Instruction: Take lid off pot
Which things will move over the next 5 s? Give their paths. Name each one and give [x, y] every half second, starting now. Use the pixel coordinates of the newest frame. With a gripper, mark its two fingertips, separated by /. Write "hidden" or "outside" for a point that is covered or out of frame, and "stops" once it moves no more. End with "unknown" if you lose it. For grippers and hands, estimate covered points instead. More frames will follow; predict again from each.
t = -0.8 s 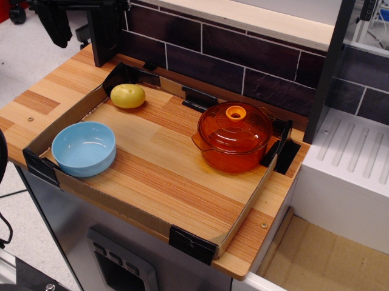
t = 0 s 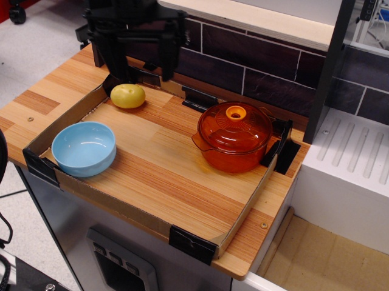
orange transparent pot lid: [235, 127] [235, 127] [235, 127] [235, 127] [234, 122] [232, 109] [230, 97] [197, 115] [156, 146] [151, 162] [157, 174]
black robot gripper: [120, 79]/[167, 80] [167, 116]/[216, 119] [204, 113]/[253, 116] [213, 117]/[257, 120] [217, 114]/[256, 116] [216, 101]/[250, 102] [214, 88]/[244, 89] [179, 105]/[206, 107] [136, 135]/[162, 140] [132, 153]/[157, 158] [142, 166]/[166, 172]

